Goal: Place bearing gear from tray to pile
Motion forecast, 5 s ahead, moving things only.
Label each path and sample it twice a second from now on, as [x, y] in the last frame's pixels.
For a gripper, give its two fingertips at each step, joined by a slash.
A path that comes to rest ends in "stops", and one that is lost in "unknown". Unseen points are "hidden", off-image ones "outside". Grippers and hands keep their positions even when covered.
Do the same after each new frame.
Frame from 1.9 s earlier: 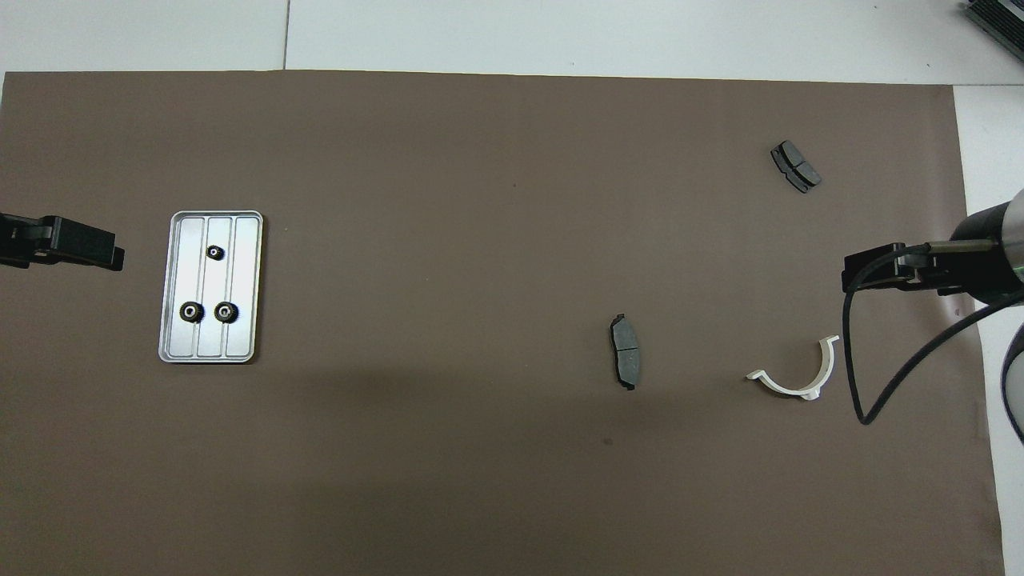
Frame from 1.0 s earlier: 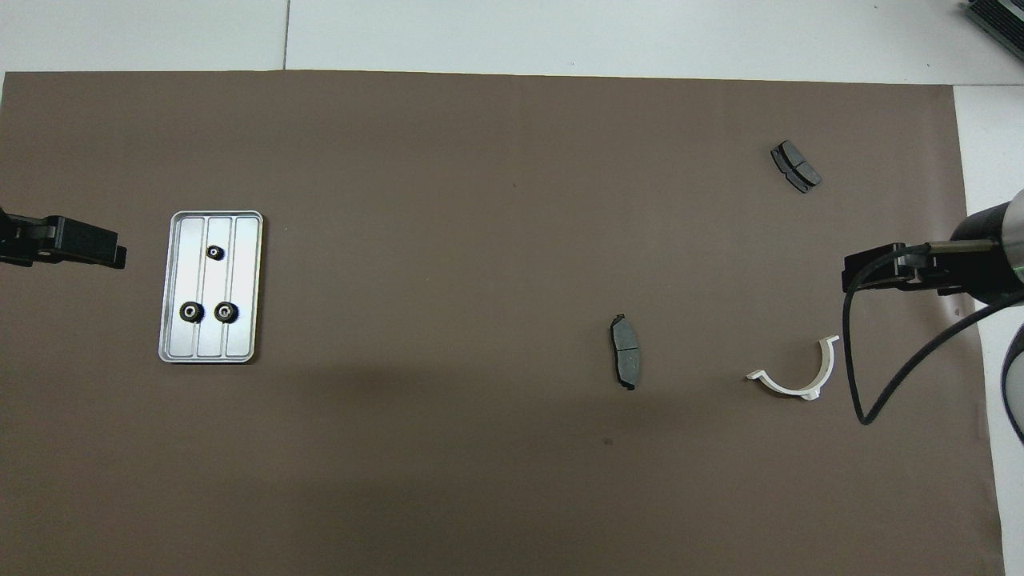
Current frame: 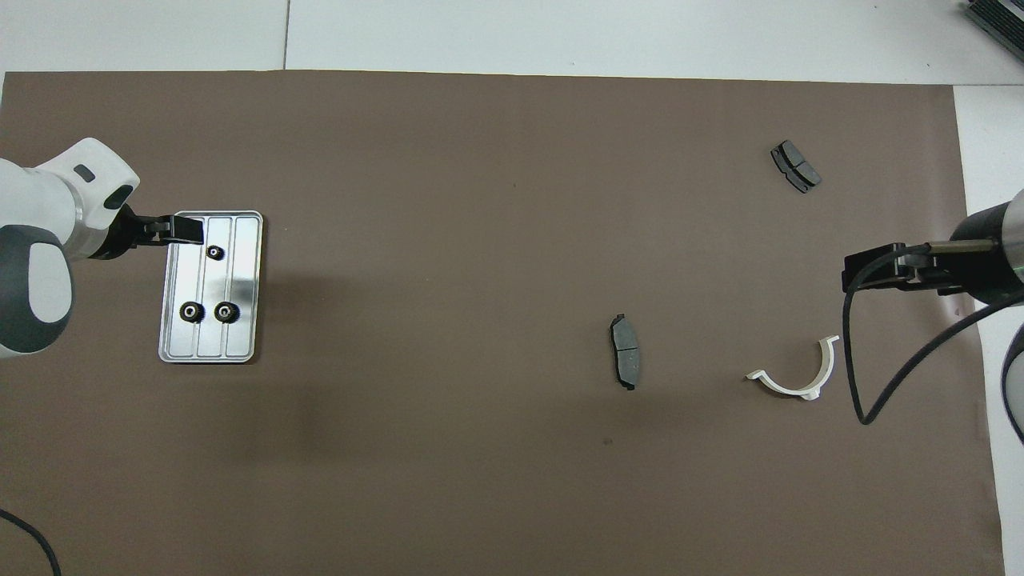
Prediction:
small black bearing gear: [214, 251] [214, 251] [214, 251] [214, 251] [214, 251] [214, 251] [214, 251] [232, 238] [315, 222] hidden hidden
robot's left gripper: [196, 235]/[134, 239] [227, 243]/[171, 247] [222, 248]/[196, 250] [227, 254]/[204, 255] [227, 255]/[204, 256] [222, 258]/[209, 258] [222, 257]/[209, 258] [205, 237]/[191, 238] [354, 233]/[341, 237] [465, 257]/[453, 261] [470, 250]/[427, 266]

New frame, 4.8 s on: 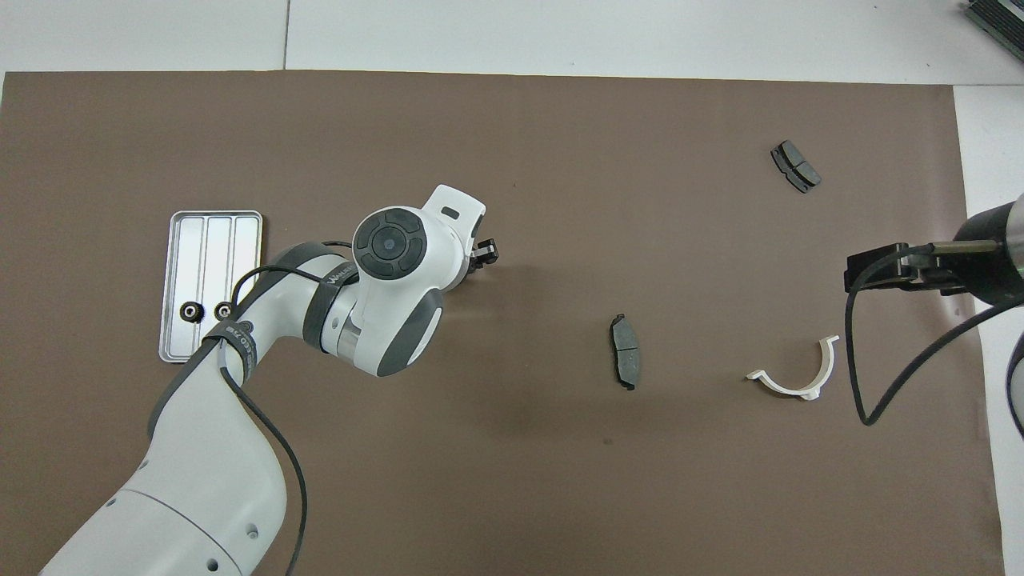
large black bearing gear: [227, 312] [227, 312] [227, 312] [227, 312] [227, 312] [227, 312] [227, 312] [226, 309] [225, 292] [224, 276] [224, 277]
robot's left gripper: [477, 260]/[447, 270] [363, 209]/[309, 240] [252, 224]/[200, 260] [217, 270]/[173, 312] [231, 294]/[203, 324] [240, 297]/[214, 324] [239, 298]/[216, 324] [235, 304]/[221, 319] [223, 280]/[207, 295] [237, 269]/[219, 283] [236, 270]/[218, 283]
robot's right gripper: [942, 283]/[852, 281] [944, 289]/[851, 286] [865, 272]/[778, 278] [746, 240]/[666, 243] [584, 228]/[517, 234] [491, 260]/[433, 265] [507, 235]/[449, 236] [498, 255]/[443, 258] [495, 265]/[447, 270] [489, 266]/[452, 270] [478, 266]/[462, 268]

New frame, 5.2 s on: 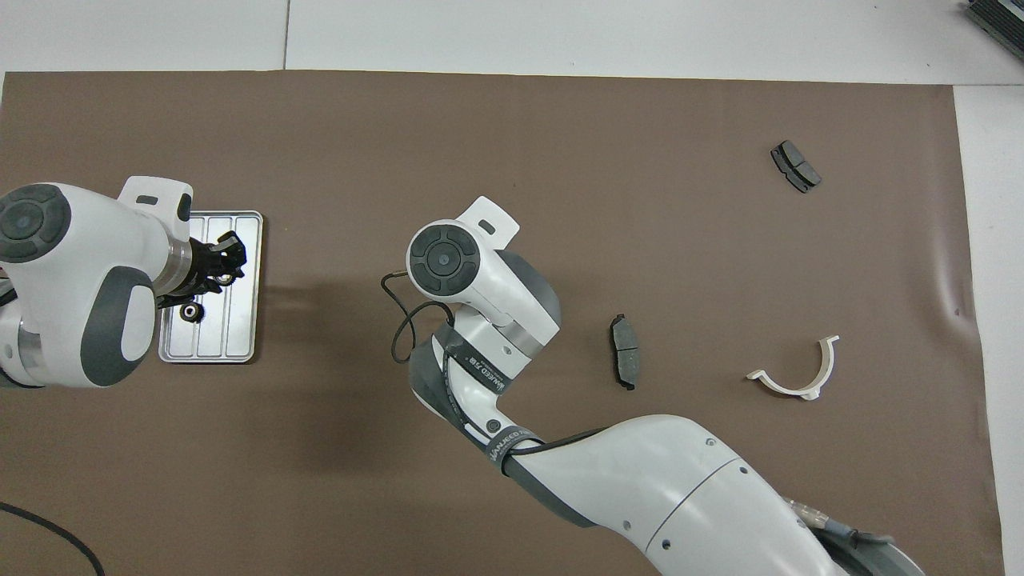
large black bearing gear: [224, 277] [270, 268] hidden hidden hidden hidden [486, 261] [486, 261] hidden hidden hidden
robot's left gripper: [236, 270]/[218, 283] [250, 259]/[230, 271] [337, 264]/[316, 272] [455, 251]/[435, 257] [496, 253]/[478, 259] [503, 254]/[469, 267] [383, 212]/[328, 247] [265, 228]/[217, 271] [199, 271]/[157, 314] [208, 288]/[167, 331] [204, 296]/[174, 328]
robot's right gripper: [477, 266]/[463, 267] [487, 258]/[473, 259] [569, 210]/[555, 212] [711, 178]/[697, 182] [796, 191]/[782, 195] [788, 217]/[775, 220] [806, 212]/[765, 221] [734, 200]/[692, 207] [600, 210]/[567, 211] [501, 232]/[470, 234] [501, 246]/[462, 249]

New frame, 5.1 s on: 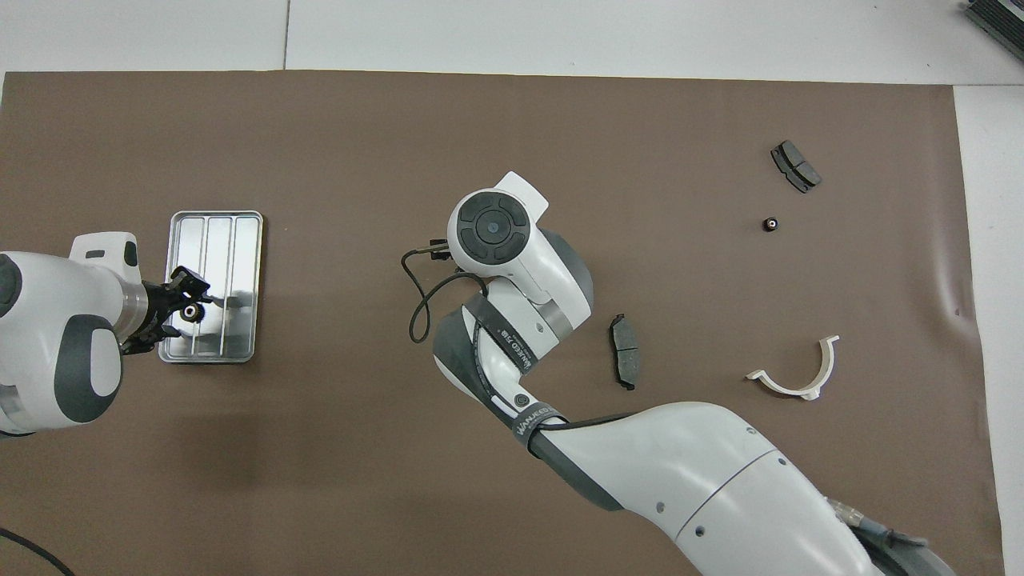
large black bearing gear: [192, 312] [192, 312] [195, 308] [225, 271] [296, 243] hidden hidden hidden [501, 251] stops
robot's left gripper: [204, 296]/[175, 328] [203, 299]/[181, 323] [200, 299]/[186, 314] [216, 243]/[199, 258] [299, 234]/[279, 246] [444, 249]/[424, 255] [510, 248]/[491, 253] [514, 248]/[483, 257] [458, 209]/[402, 233] [300, 218]/[232, 225] [194, 251]/[119, 241]
robot's right gripper: [502, 248]/[462, 251] [508, 255]/[474, 258] [507, 258]/[478, 261] [503, 259]/[483, 261] [546, 233]/[526, 235] [677, 196]/[657, 200] [746, 216]/[726, 220] [754, 250]/[734, 252] [771, 244]/[723, 249] [690, 216]/[642, 216] [568, 210]/[529, 209]

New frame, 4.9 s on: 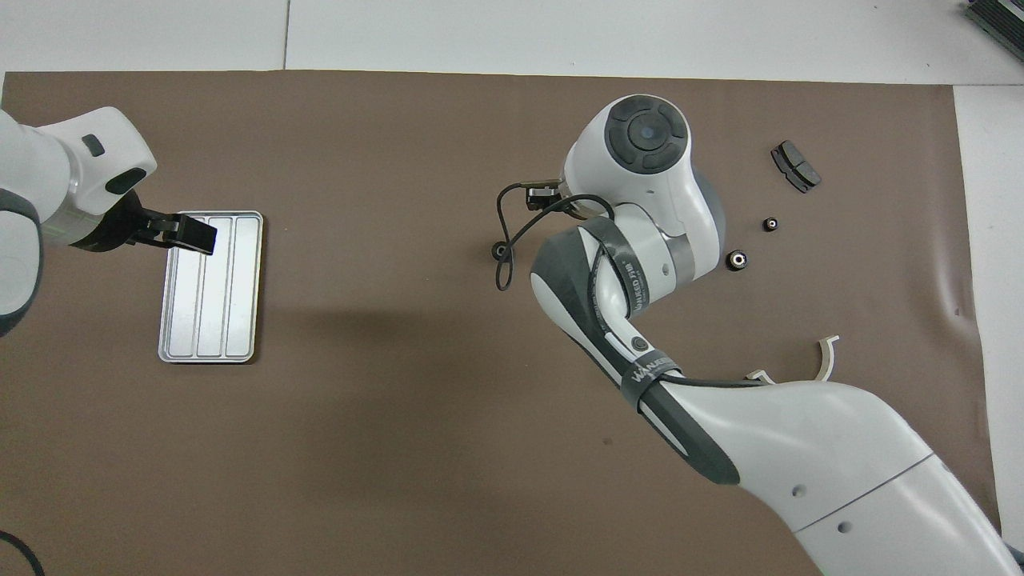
large black bearing gear: [501, 251] hidden hidden hidden hidden hidden hidden hidden hidden [717, 165] [717, 165]
robot's left gripper: [205, 245]/[132, 236] [153, 283]/[69, 272] [115, 280]/[26, 276] [129, 281]/[42, 276] stops
robot's right gripper: [587, 207]/[547, 207] [517, 227]/[480, 228] [519, 238]/[480, 240] [524, 254]/[487, 256] [516, 255]/[496, 256] [531, 240]/[512, 241] [648, 188]/[627, 191] [745, 167]/[725, 171] [751, 163]/[724, 170] [753, 163]/[711, 171] [809, 170]/[760, 180]

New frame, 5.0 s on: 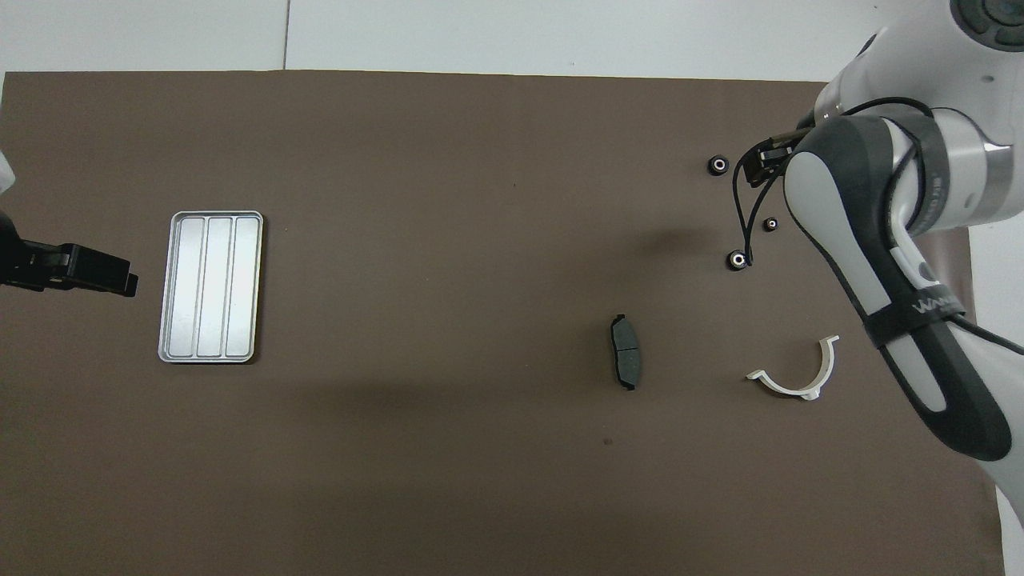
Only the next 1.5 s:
robot's right gripper: [807, 170]/[757, 179] [906, 209]/[840, 219] [944, 261]/[867, 269] [934, 273]/[846, 279]

